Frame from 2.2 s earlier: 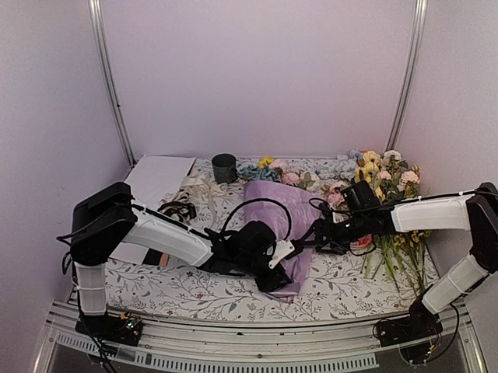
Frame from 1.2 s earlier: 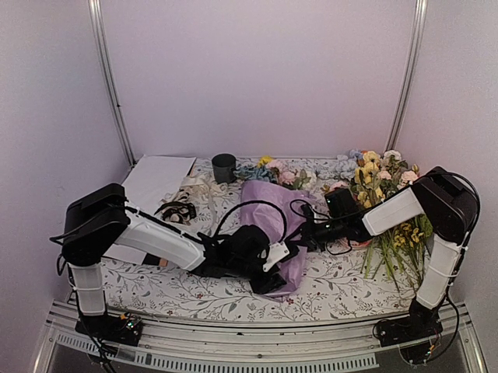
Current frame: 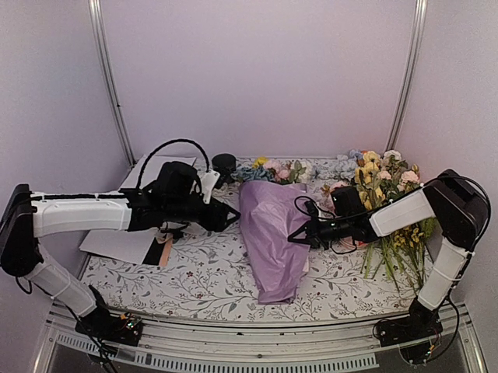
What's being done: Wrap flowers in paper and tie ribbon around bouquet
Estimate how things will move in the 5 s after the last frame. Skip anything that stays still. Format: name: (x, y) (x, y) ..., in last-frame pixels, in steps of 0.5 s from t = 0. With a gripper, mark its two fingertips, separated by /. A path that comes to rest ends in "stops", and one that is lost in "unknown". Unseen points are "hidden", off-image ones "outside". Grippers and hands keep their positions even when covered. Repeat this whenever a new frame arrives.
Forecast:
cream lettered ribbon: (199, 197) (193, 191) (187, 184) (178, 147) (177, 143) (198, 173) (227, 221) (254, 264) (254, 264) (254, 264) (218, 237)
robot's left gripper: (225, 209)/(241, 218) (202, 218)/(219, 223) (205, 215)/(205, 215) (137, 38)/(137, 38) (215, 108)/(215, 108) (192, 117)/(192, 117) (254, 228)/(259, 265) (194, 200)/(207, 206) (194, 203)/(204, 206) (199, 211)/(199, 211) (152, 118)/(152, 118)

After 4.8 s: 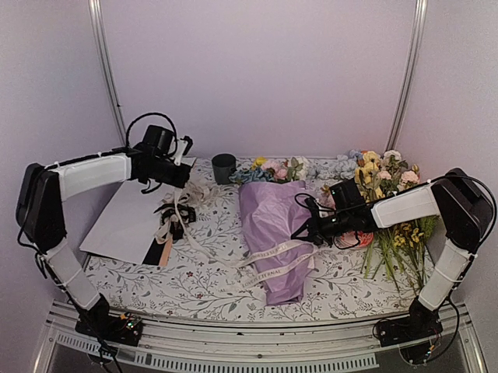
flower bouquet in purple paper: (273, 220) (273, 220) (274, 214) (275, 208) (275, 202) (275, 202) (275, 202) (275, 202) (276, 202) (278, 201) (279, 198)
cream lettered ribbon: (251, 261) (180, 209) (206, 233) (233, 258) (260, 282) (273, 293) (273, 293) (273, 293) (258, 274) (227, 233) (231, 250)
robot's left gripper: (188, 178)/(188, 178) (102, 61)/(102, 61) (236, 140)/(236, 140) (296, 264)/(296, 264) (347, 257)/(344, 274) (285, 254)/(283, 264) (213, 222)/(228, 237) (204, 229)/(217, 242) (206, 208)/(206, 208) (154, 88)/(154, 88) (262, 225)/(262, 225)
robot's right gripper: (293, 238)/(293, 238) (293, 238)/(294, 238) (292, 233)/(293, 234) (289, 216)/(289, 217) (288, 210)/(289, 211) (289, 210)/(290, 211) (290, 210)/(290, 211) (290, 210)/(291, 211) (292, 209)/(293, 209) (293, 208)/(294, 208) (293, 204)/(293, 205)

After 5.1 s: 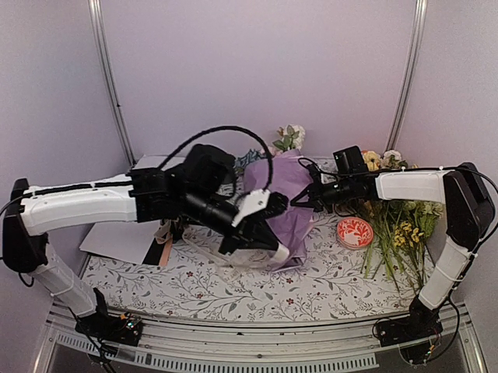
flower bouquet in purple paper: (279, 197) (279, 197) (279, 197) (279, 197) (280, 199) (280, 201) (281, 202) (281, 203) (280, 206) (270, 228) (266, 238)
cream lettered ribbon: (235, 259) (248, 262) (261, 265) (274, 269) (275, 269) (275, 269) (275, 267) (267, 258) (261, 252) (265, 261) (269, 264)
robot's left gripper: (280, 247)/(280, 247) (336, 271)/(336, 271) (330, 269)/(330, 269) (339, 235)/(332, 271) (295, 223)/(300, 243) (221, 278)/(235, 290) (230, 278)/(236, 285) (227, 247)/(227, 247) (212, 164)/(212, 164) (244, 197)/(244, 197) (285, 237)/(285, 237)
robot's right gripper: (292, 203)/(293, 204) (293, 203)/(293, 203) (293, 203)/(294, 203) (294, 204)/(294, 204) (294, 207)/(295, 207) (295, 210)/(295, 210) (296, 210)/(296, 211) (297, 213)/(297, 213) (296, 213)/(296, 214) (281, 234)/(282, 235) (275, 254)/(276, 254)

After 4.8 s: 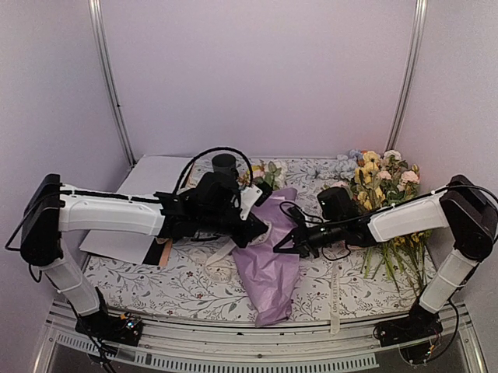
cream lettered ribbon: (268, 263) (270, 264) (272, 264) (275, 261) (292, 243) (293, 235) (280, 248) (285, 254) (290, 243) (282, 241) (282, 243)
robot's left gripper: (266, 228)/(266, 228) (284, 247)/(284, 247) (280, 251)/(280, 251) stops
robot's right gripper: (275, 250)/(276, 250) (280, 258)/(285, 261) (306, 249)/(319, 252) (322, 274)/(337, 273) (364, 182)/(365, 182) (308, 162)/(308, 162) (248, 244)/(248, 244) (287, 218)/(287, 218) (280, 198)/(280, 198) (270, 196)/(285, 200) (303, 206)/(315, 207)

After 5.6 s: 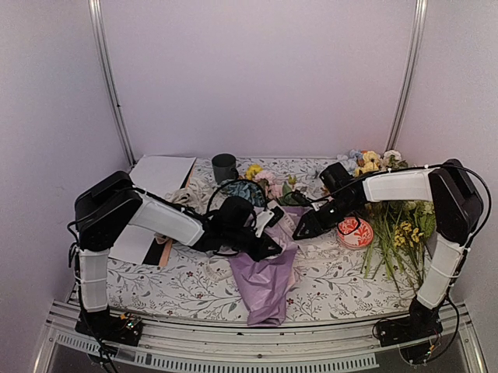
cream lettered ribbon: (282, 245) (282, 245) (282, 247) (282, 247) (284, 244) (283, 242) (276, 242) (272, 242) (270, 245) stops
robot's left gripper: (280, 250)/(280, 250) (280, 250)/(280, 250) (280, 248)/(280, 248) (295, 243)/(295, 243) (315, 197)/(315, 197) (335, 218)/(335, 218) (288, 200)/(294, 207) (260, 180)/(275, 195) (229, 213)/(233, 227) (256, 237)/(256, 259) (267, 240)/(266, 258)
robot's right gripper: (294, 238)/(301, 235) (291, 235)/(291, 235) (278, 229)/(278, 229) (272, 234)/(272, 234) (267, 239)/(268, 239) (263, 241)/(264, 242) (264, 244)/(265, 245) stops

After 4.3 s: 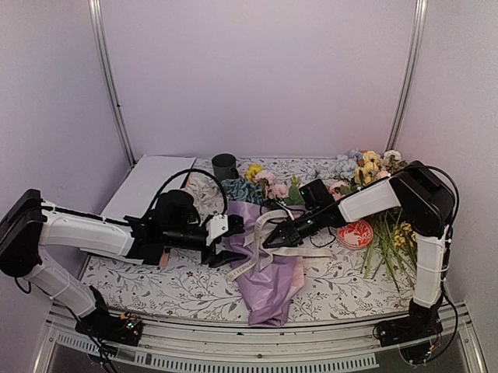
cream lettered ribbon: (269, 246) (270, 247) (271, 248) (270, 246) (269, 243) (268, 243) (265, 240) stops
robot's left gripper: (244, 233)/(246, 257) (266, 236)/(265, 256) (267, 238)/(266, 256) (263, 242)/(263, 246) (256, 244)/(256, 244) (244, 242)/(244, 242) (232, 247)/(232, 247) (230, 207)/(230, 208) (238, 205)/(240, 208) (230, 196)/(247, 219) (242, 200)/(249, 214)
robot's right gripper: (265, 246)/(266, 247) (265, 246)/(266, 247) (265, 245)/(266, 246) (265, 244)/(267, 246) (272, 234)/(276, 237) (273, 242)/(278, 246) (271, 242)/(275, 246) (271, 243)/(276, 247) (272, 245)/(276, 249) stops

